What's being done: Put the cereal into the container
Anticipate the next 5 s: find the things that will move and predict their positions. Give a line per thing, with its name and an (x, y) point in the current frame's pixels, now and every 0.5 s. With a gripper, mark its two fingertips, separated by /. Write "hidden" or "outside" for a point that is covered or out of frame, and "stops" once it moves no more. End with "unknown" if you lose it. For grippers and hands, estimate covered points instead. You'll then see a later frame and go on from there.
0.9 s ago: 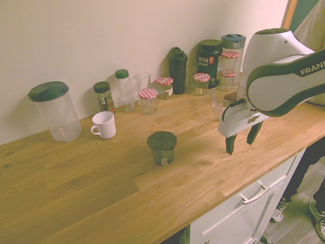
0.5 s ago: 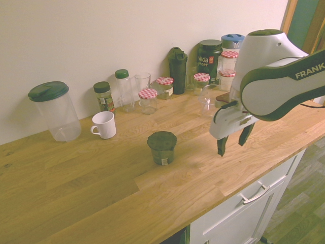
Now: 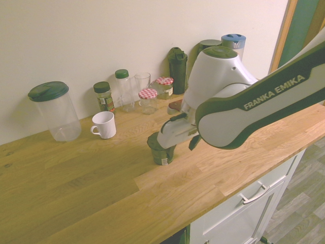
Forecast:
dark green cereal cup: (162, 147) (159, 147) (156, 148) (155, 148) (163, 128) (188, 95) (215, 81) (224, 89) (221, 98) stops
Franka robot gripper: (170, 162)/(191, 150) (156, 167)/(177, 155) (151, 161)/(171, 150) (149, 158)/(169, 148) (158, 137)/(176, 130) (182, 103)/(199, 99) (208, 88)/(225, 85) (216, 95)/(233, 93) (214, 103)/(231, 102) (214, 104)/(232, 104) (213, 98)/(233, 99)

